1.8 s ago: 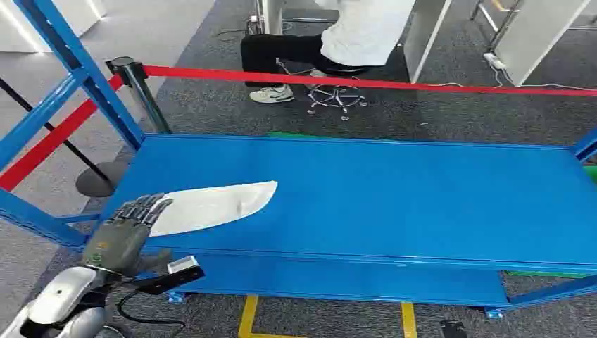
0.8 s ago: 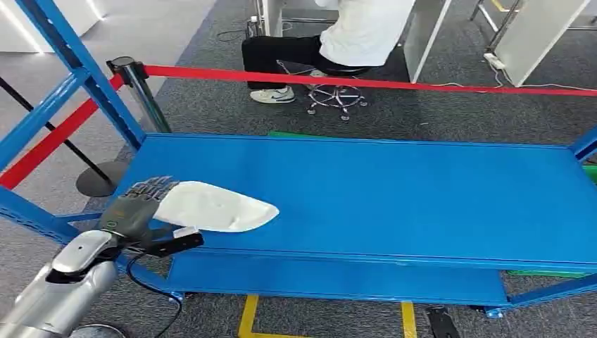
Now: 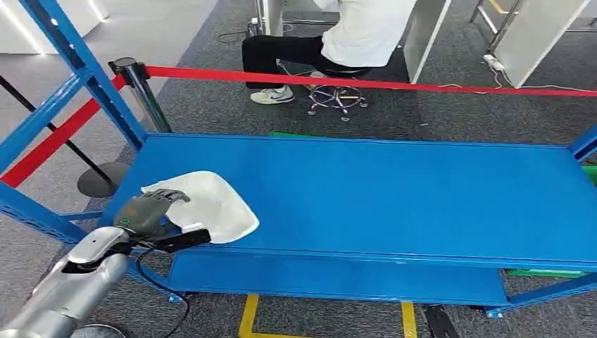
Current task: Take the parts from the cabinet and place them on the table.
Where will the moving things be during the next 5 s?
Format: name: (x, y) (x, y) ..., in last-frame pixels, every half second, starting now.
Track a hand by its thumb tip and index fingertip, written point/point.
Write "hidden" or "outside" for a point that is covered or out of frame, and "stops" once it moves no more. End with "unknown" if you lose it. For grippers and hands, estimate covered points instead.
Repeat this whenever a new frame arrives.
white curved plastic part: (203, 206) (219, 201) (236, 196) (254, 206) (264, 212) (267, 217) (269, 217) stops
left robot hand: (179, 221)/(189, 199) (193, 222)/(202, 205) (207, 223)/(214, 212) (222, 236)/(229, 226) (229, 244)/(237, 234) (233, 250)/(240, 240) (237, 250)/(244, 240) (239, 250)/(246, 240) stops

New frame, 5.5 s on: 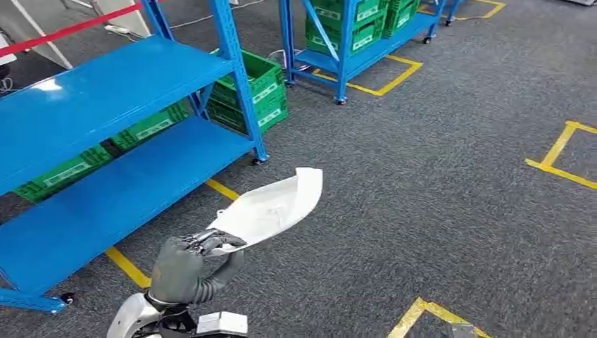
white curved plastic part: (269, 210) (271, 208) (276, 208) (285, 209) (288, 208) (284, 206) (281, 205) stops
left robot hand: (240, 250)/(245, 243) (242, 248)/(248, 240) (245, 248)/(251, 241) (253, 249)/(259, 241) (256, 248)/(262, 240) (253, 245)/(259, 238) (250, 245)/(256, 237) stops

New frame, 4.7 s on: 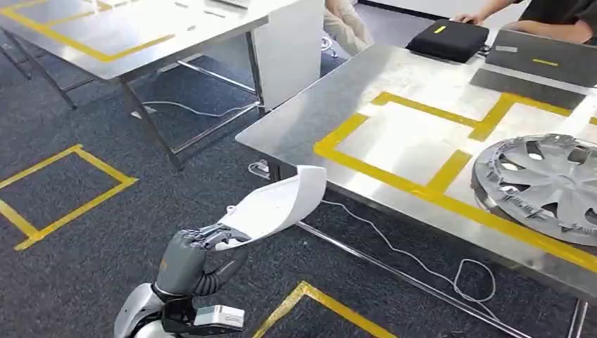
white curved plastic part: (274, 206) (279, 206) (284, 205) (292, 212) (307, 201) (314, 197) (320, 187) (324, 198) (322, 201) (318, 197) (309, 175)
left robot hand: (245, 246)/(251, 238) (249, 244)/(255, 236) (253, 243)/(259, 234) (265, 246)/(272, 238) (274, 232)/(280, 224) (279, 227)/(285, 219) (288, 211)/(294, 202) (297, 227)/(316, 193) (264, 243)/(267, 190) (230, 254)/(214, 190) outside

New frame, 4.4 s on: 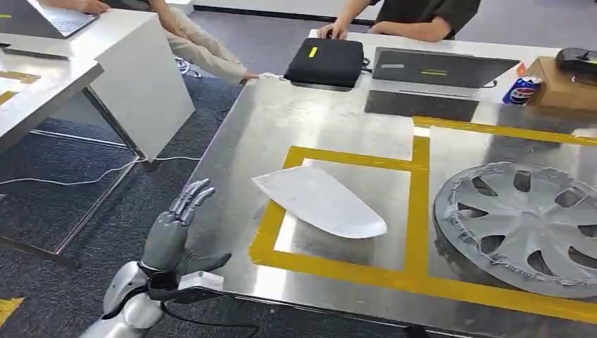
white curved plastic part: (320, 201) (311, 180) (301, 158) (292, 137) (360, 120) (420, 115) (479, 111) (527, 107) hidden hidden hidden

